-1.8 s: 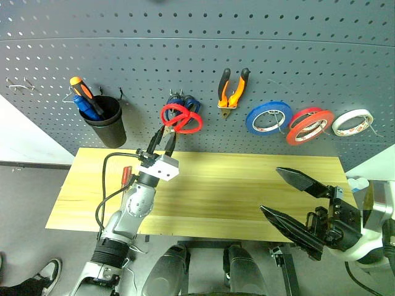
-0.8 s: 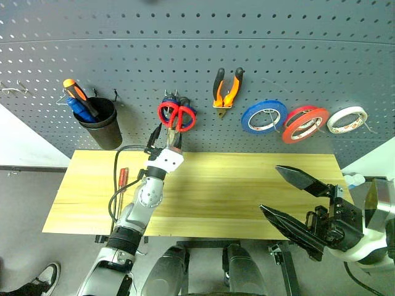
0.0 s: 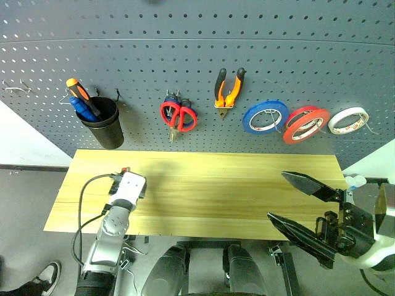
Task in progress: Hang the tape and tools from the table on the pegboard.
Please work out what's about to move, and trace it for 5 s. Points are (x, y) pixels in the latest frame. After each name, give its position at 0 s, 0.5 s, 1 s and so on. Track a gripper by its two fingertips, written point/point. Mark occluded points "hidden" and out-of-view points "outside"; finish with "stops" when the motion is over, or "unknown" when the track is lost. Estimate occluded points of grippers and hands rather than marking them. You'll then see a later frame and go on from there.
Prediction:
red-handled screwdriver: (123, 186) (123, 186) (123, 185) (122, 184) (122, 183) (122, 184) (131, 171) (144, 169) (157, 171) (170, 168) (167, 146)
left gripper: (118, 176)/(143, 183) (107, 175)/(131, 176) (109, 178)/(131, 179) (109, 181)/(130, 183) (110, 181)/(131, 183) (116, 182)/(126, 183) (127, 171)/(134, 172) (140, 169)/(147, 172) (153, 171)/(160, 174) (165, 168)/(173, 173) (161, 145)/(171, 150)
right gripper: (281, 173)/(267, 213) (266, 191)/(256, 235) (266, 192)/(256, 236) (270, 193)/(261, 237) (273, 194)/(264, 239) (273, 194)/(264, 239) (271, 192)/(262, 235) (270, 187)/(261, 228) (269, 182)/(259, 221) (268, 176)/(257, 213) (270, 172)/(259, 209)

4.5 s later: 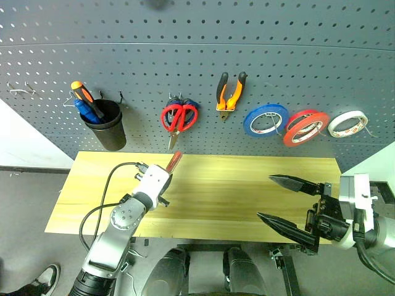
red-handled scissors: (178, 121) (180, 123) (182, 124) (182, 125) (181, 121) (179, 117) (179, 116) (181, 118) (182, 121) (181, 131) (181, 136)
red-handled screwdriver: (170, 168) (167, 146) (156, 86) (129, 58) (117, 59) (108, 65) (106, 77) (110, 89) (114, 101) (123, 120) (125, 123)
left gripper: (165, 168)/(173, 173) (161, 145)/(171, 150) (147, 87)/(161, 93) (121, 59)/(136, 64) (109, 60)/(124, 65) (100, 66)/(116, 70) (108, 73)/(126, 81) (135, 72)/(160, 89) (163, 70)/(194, 97) (201, 137)/(225, 162) (188, 186)/(200, 205)
right gripper: (268, 176)/(257, 213) (270, 172)/(259, 209) (271, 167)/(259, 203) (280, 158)/(269, 195) (286, 154)/(277, 193) (291, 151)/(284, 193) (293, 148)/(286, 191) (290, 145)/(282, 187) (288, 142)/(277, 184) (252, 168)/(241, 203) (236, 191)/(222, 216)

